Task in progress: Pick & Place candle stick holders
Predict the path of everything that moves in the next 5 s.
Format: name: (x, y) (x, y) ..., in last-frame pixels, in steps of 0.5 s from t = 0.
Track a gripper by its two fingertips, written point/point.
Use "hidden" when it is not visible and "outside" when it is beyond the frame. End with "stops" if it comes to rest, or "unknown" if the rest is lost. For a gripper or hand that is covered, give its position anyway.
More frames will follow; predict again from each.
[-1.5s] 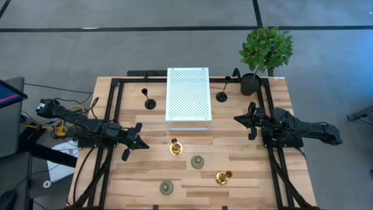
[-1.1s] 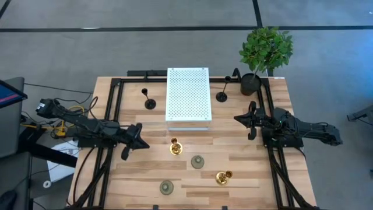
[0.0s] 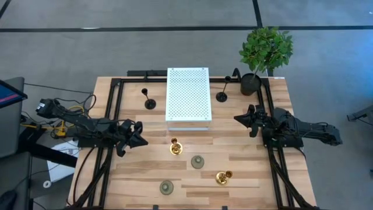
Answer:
left gripper: (148, 143)/(148, 142) (149, 139)/(149, 138) (152, 131)/(152, 130) (161, 130)/(161, 129) (162, 123)/(162, 122) (162, 115)/(162, 114) (162, 112)/(162, 111) (163, 115)/(163, 114) (161, 112)/(161, 111) (157, 107)/(157, 106) (151, 103)/(151, 102)
right gripper: (234, 118)/(234, 117) (234, 118)/(234, 117) (238, 113)/(238, 111) (237, 110)/(237, 109) (234, 106)/(234, 105) (232, 102)/(232, 101) (230, 104)/(230, 103) (230, 111)/(230, 110) (228, 108)/(228, 107) (226, 100)/(227, 98) (225, 94)/(228, 92)

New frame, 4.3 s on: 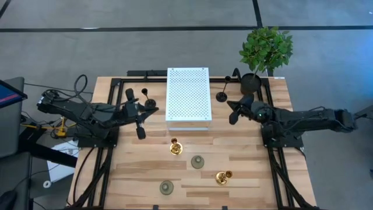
tall black candlestick holder: (224, 90) (224, 90) (224, 90) (224, 90) (223, 91) (222, 88) (220, 77) (208, 73) (196, 69) stops
left gripper: (159, 109)/(159, 108) (153, 105)/(153, 104) (147, 101)/(147, 100) (144, 98)/(144, 97) stops
right gripper: (227, 102)/(227, 101) (226, 96)/(227, 95) (225, 91)/(228, 88) (223, 86)/(228, 82) (223, 83)/(227, 81) (223, 80)/(224, 78) (219, 69)/(221, 67) (207, 65)/(208, 63) (194, 61)/(195, 60) stops

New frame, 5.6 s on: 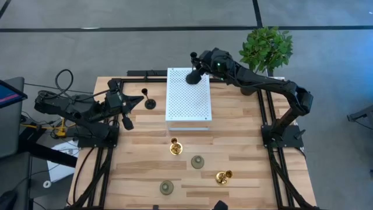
left gripper: (144, 98)/(144, 97) (144, 98)/(144, 97) (144, 99)/(144, 98) (139, 101)/(139, 100) (131, 104)/(131, 103) (132, 112)/(132, 110) (145, 122)/(145, 121) (147, 111)/(147, 110) (145, 99)/(145, 98) (144, 100)/(144, 98) (142, 101)/(142, 99)
right gripper: (191, 61)/(192, 59) (193, 65)/(195, 61) (201, 65)/(204, 61) (210, 71)/(211, 69) (212, 78)/(212, 77) stops

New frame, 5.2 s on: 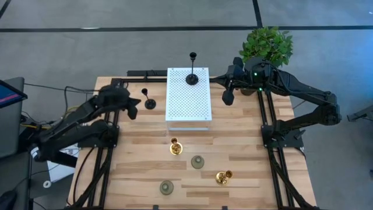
short black candlestick holder: (149, 100) (149, 100) (149, 100) (149, 100) (149, 100) (149, 99) (154, 93) (162, 85) (170, 76) (176, 73) (177, 74)
left gripper: (141, 101)/(141, 100) (144, 102)/(143, 100) (147, 103)/(145, 100) (150, 100)/(143, 94) (151, 96)/(145, 92) (150, 96)/(147, 94) (154, 91)/(153, 89) (163, 82)/(162, 80) (172, 73)/(171, 72) (178, 70)/(177, 69) (180, 71)/(178, 69)

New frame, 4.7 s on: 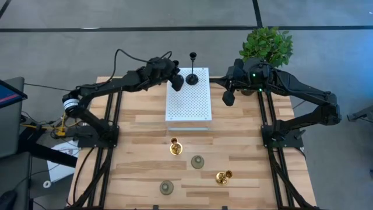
left gripper: (180, 71)/(178, 69) (180, 71)/(178, 69) (181, 70)/(180, 64) (180, 70)/(177, 64) (180, 70)/(175, 64) (182, 72)/(174, 65) (175, 80)/(170, 71) (170, 93)/(167, 84) (169, 110)/(168, 105) (168, 126)/(168, 122) (167, 138)/(167, 136)
right gripper: (211, 80)/(211, 79) (211, 80)/(211, 79) (211, 80)/(211, 79) (211, 81)/(211, 80) (212, 81)/(212, 80) (212, 81)/(212, 80) (212, 82)/(212, 80) (213, 87)/(213, 85) (213, 96)/(213, 95) (213, 105)/(213, 104) (215, 113)/(215, 111)

